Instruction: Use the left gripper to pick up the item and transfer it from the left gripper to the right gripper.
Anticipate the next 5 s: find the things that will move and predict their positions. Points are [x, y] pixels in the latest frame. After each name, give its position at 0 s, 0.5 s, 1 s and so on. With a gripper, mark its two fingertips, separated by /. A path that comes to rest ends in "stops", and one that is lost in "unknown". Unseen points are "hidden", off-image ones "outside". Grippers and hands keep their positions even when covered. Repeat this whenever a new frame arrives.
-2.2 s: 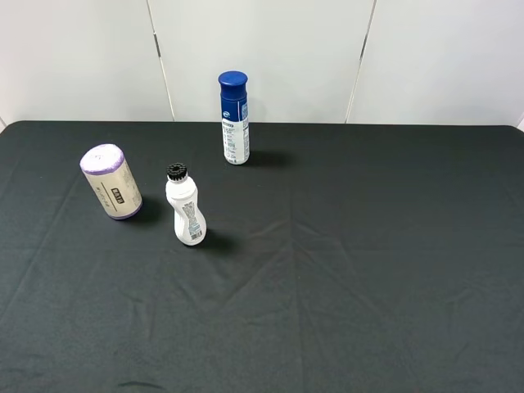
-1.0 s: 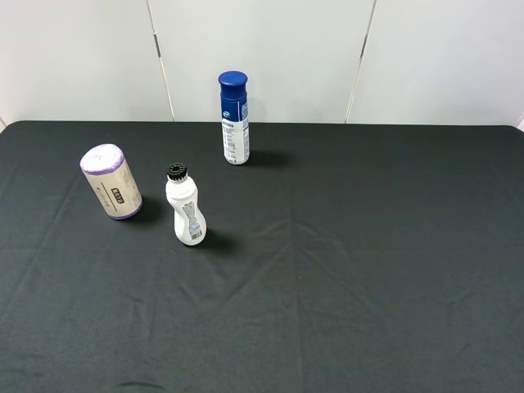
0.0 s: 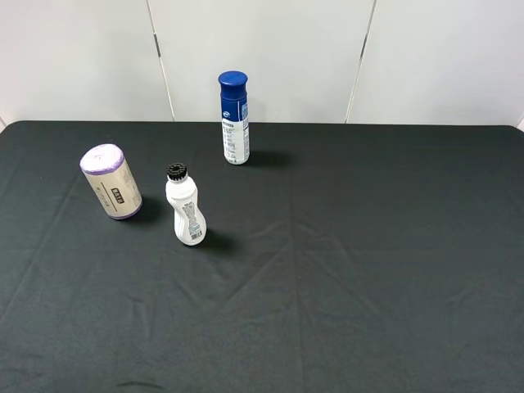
purple trash bag roll with beige label: [111, 182] [111, 182] [111, 182] [111, 182] [111, 182] [111, 182] [111, 182] [111, 181] [111, 179] [104, 161] [92, 132]
left gripper: outside outside [10, 138]/[87, 137] [24, 146]/[98, 146] [48, 160]/[117, 162] [71, 173]/[135, 177] [86, 183]/[139, 187] [91, 186]/[134, 189] [92, 184]/[131, 186] [85, 166]/[124, 169] [73, 139]/[115, 141]

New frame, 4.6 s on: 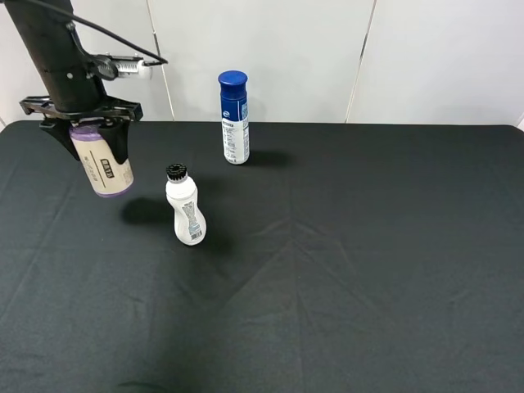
purple trash bag roll with beige label: [102, 154] [90, 123] [111, 90] [158, 70] [255, 103] [315, 147] [335, 147] [337, 147] [340, 146] [347, 143] [351, 140]
left gripper: [82, 160]/[122, 163] [71, 131]/[113, 132] [94, 100]/[136, 90] [140, 80]/[183, 67] [236, 108]/[276, 106] [305, 149]/[334, 155] [326, 147]/[355, 154] [327, 147]/[357, 155] [330, 146]/[361, 152] [336, 142]/[367, 147] [341, 138]/[373, 143]
right gripper: outside outside outside outside outside outside outside outside [417, 208]/[469, 132] [351, 191]/[400, 121] [333, 189]/[379, 120]

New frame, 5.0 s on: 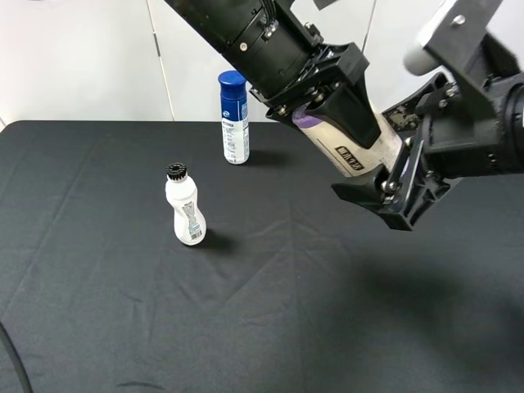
left gripper: [341, 138]/[373, 143] [343, 138]/[377, 143] [343, 138]/[377, 143] [344, 138]/[379, 143] [327, 125]/[403, 128] [319, 122]/[395, 122] [275, 84]/[342, 73] [209, 41]/[268, 24] [83, 2]/[144, 5] outside outside
right gripper: [333, 189]/[379, 120] [326, 189]/[373, 120] [332, 180]/[369, 125] [335, 177]/[368, 126] [337, 187]/[369, 134] stops

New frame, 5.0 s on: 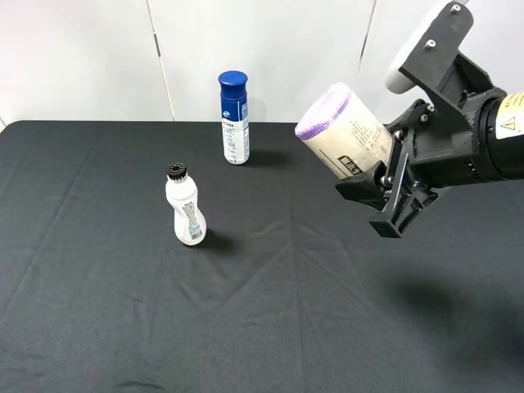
purple trash bag roll with beige label: [350, 138] [351, 139] [352, 140] [352, 139] [352, 138] [352, 137] [353, 140] [361, 151] [369, 161] [374, 168] [373, 170]
right gripper: [337, 188]/[370, 135] [337, 190]/[372, 139] [337, 192]/[373, 141] [337, 192]/[373, 141] [337, 192]/[373, 141] [337, 192]/[373, 141] [338, 194]/[375, 144] [346, 197]/[381, 156] [355, 199]/[388, 168] [361, 199]/[392, 176] [360, 199]/[391, 177]

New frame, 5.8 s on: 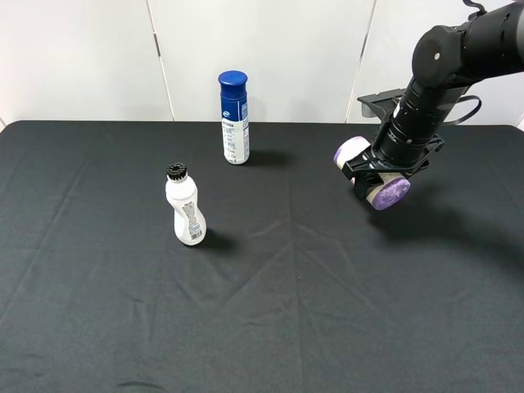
purple trash bag roll with beige label: [372, 173] [368, 180] [366, 193] [368, 197] stops
right gripper: [359, 197]/[389, 179] [355, 199]/[393, 180] [350, 200]/[399, 182] [348, 201]/[400, 181] [358, 180]/[412, 161] [393, 161]/[456, 138] [445, 199]/[508, 174] [472, 245]/[522, 221] outside outside outside

